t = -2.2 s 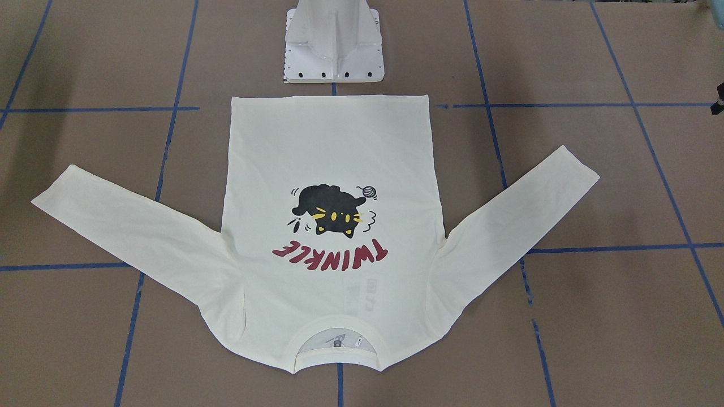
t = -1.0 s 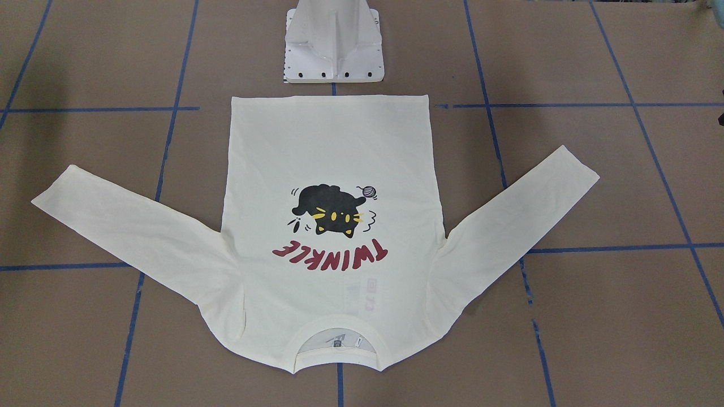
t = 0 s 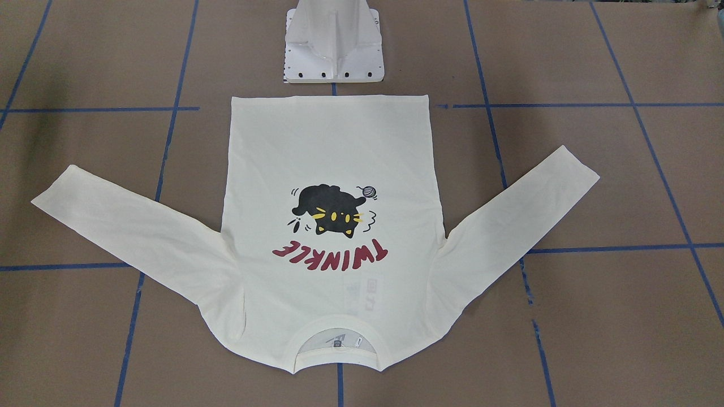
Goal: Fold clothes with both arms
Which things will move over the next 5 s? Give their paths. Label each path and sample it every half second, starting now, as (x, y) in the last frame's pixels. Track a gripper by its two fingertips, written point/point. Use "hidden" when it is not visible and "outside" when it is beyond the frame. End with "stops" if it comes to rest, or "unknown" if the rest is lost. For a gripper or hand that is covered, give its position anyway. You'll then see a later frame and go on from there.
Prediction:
cream long-sleeve shirt with cat print: (331, 232) (331, 232) (331, 232) (331, 232) (331, 232) (334, 232) (337, 233) (342, 233) (352, 232) stops
robot's right gripper: outside (21, 192)/outside (44, 201)/(12, 207) (53, 200)/(27, 205) (48, 203)/(41, 204) (53, 201)/(52, 201) (82, 194)/(81, 194) (156, 207)/(155, 207) (285, 231)/(284, 231) (393, 238)/(392, 238) (437, 231)/(437, 230)

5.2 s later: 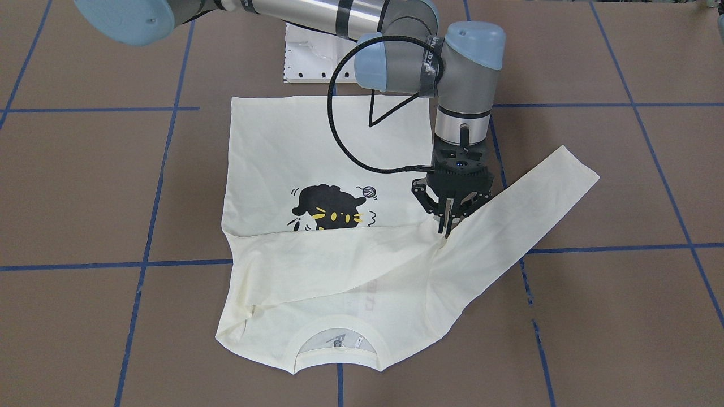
robot's left gripper: outside outside outside (713, 178)/(663, 158) (641, 172)/(600, 154) (613, 162)/(576, 146) (596, 162)/(563, 146) (584, 161)/(558, 147) (579, 159)/(555, 147) (569, 157)/(562, 154) (558, 155)/(557, 155)
robot's right gripper: (446, 231)/(442, 231) (460, 234)/(438, 232) (436, 238)/(381, 231) (285, 242)/(224, 244) (88, 224)/(23, 241) outside outside stops

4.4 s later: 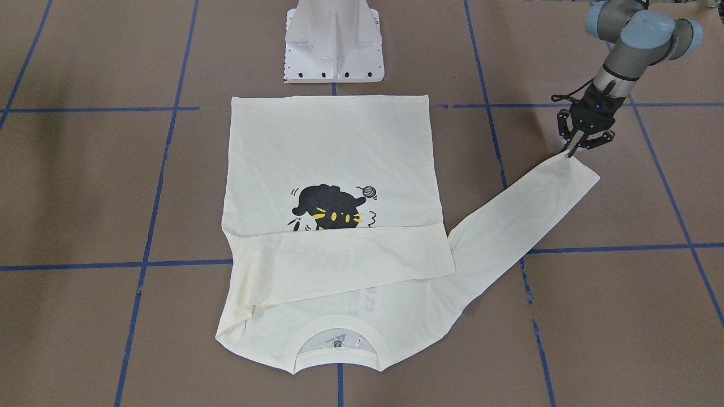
cream long-sleeve shirt with cat print: (355, 231) (353, 232) (351, 232) (346, 233) (339, 232) stops
robot's left gripper: (572, 158)/(560, 152) (560, 155)/(559, 154) (551, 182)/(550, 181) (494, 223)/(493, 222) (360, 241)/(359, 241) (274, 205)/(273, 204) (278, 207)/(253, 196) (330, 207)/(287, 187) (430, 198)/(388, 176) (531, 204)/(487, 179) (602, 205)/(557, 178)
robot's right gripper: outside outside outside outside outside outside outside outside (134, 183)/(81, 197) (257, 200)/(210, 206) (304, 228)/(265, 229)

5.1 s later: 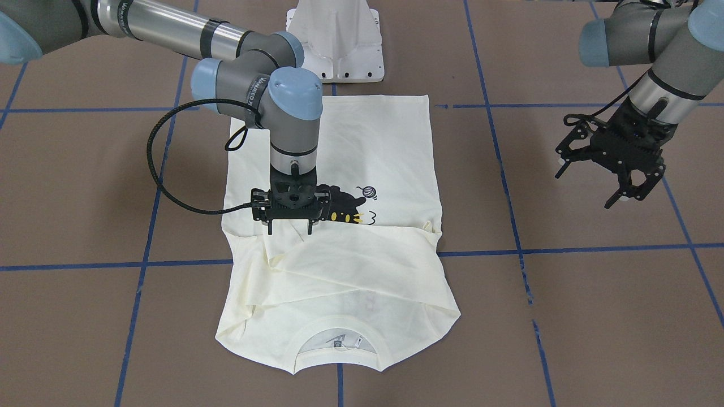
robot's left gripper: (604, 205)/(559, 177) (606, 205)/(561, 178) (605, 205)/(560, 178) (605, 205)/(560, 178) (604, 205)/(560, 178) (603, 205)/(558, 178) (603, 205)/(557, 178) (602, 205)/(557, 178) (601, 202)/(555, 177) (602, 185)/(558, 164) (537, 151)/(501, 136)
robot's right gripper: (307, 231)/(271, 231) (313, 237)/(286, 237) (307, 237)/(284, 236) (296, 238)/(289, 238) (292, 238)/(292, 238) (262, 237)/(262, 237) (230, 245)/(230, 245) (222, 250)/(220, 250) (251, 240)/(218, 245) (254, 177)/(211, 178) (259, 115)/(223, 116)

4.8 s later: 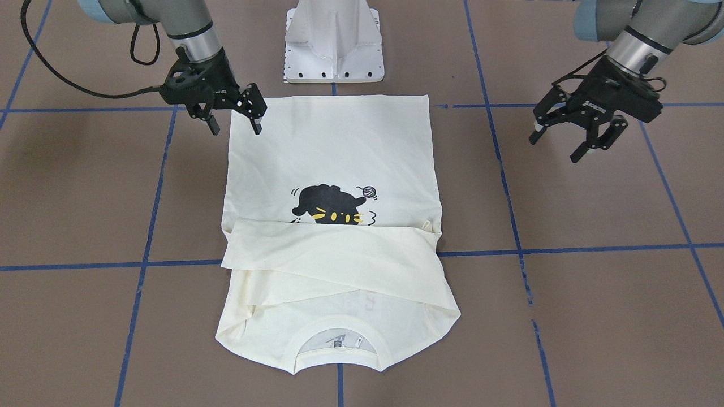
robot's left gripper: (570, 161)/(531, 144) (490, 136)/(458, 126) (445, 117)/(428, 115) (434, 105)/(418, 104) (433, 100)/(417, 100) (431, 100)/(417, 99) (429, 100)/(417, 100) (419, 98)/(418, 98) stops
robot's right gripper: (258, 133)/(219, 134) (257, 96)/(224, 95) (257, 93)/(225, 92) (258, 93)/(225, 92) (258, 93)/(225, 92) (257, 94)/(225, 93) (258, 94)/(225, 93) (257, 95)/(225, 94) (253, 97)/(222, 95) (243, 92)/(219, 90) (234, 99)/(220, 97)

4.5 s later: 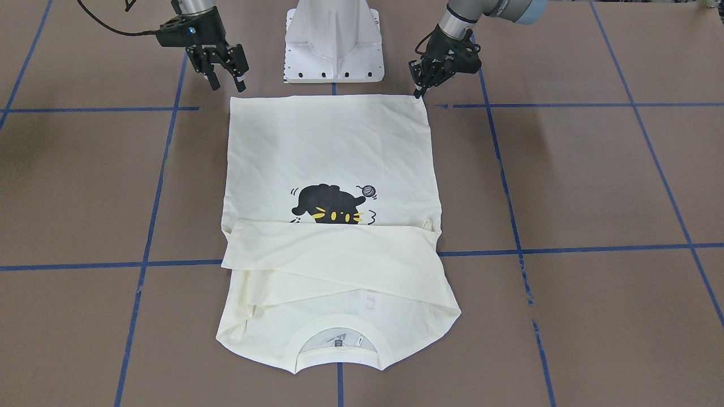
cream long-sleeve shirt with cat print: (335, 232) (335, 232) (335, 232) (335, 232) (335, 232) (335, 222) (337, 192) (338, 162) (340, 176) (342, 198) (345, 220)
robot's left gripper: (417, 99)/(417, 99) (419, 102)/(418, 102) (420, 103)/(419, 103) (420, 103)/(420, 103) (420, 103)/(420, 103) (419, 99)/(418, 99) (415, 37)/(414, 37) (433, 14)/(432, 14) (446, 95)/(446, 95) (475, 178)/(474, 178) (470, 241)/(469, 241)
robot's right gripper: (242, 92)/(218, 91) (235, 99)/(220, 98) (245, 101)/(231, 100) (245, 103)/(232, 101) (237, 104)/(235, 104) (236, 98)/(235, 98) (227, 55)/(226, 55) (213, 42)/(212, 42) (224, 113)/(223, 113) (215, 184)/(214, 184) (227, 234)/(226, 234)

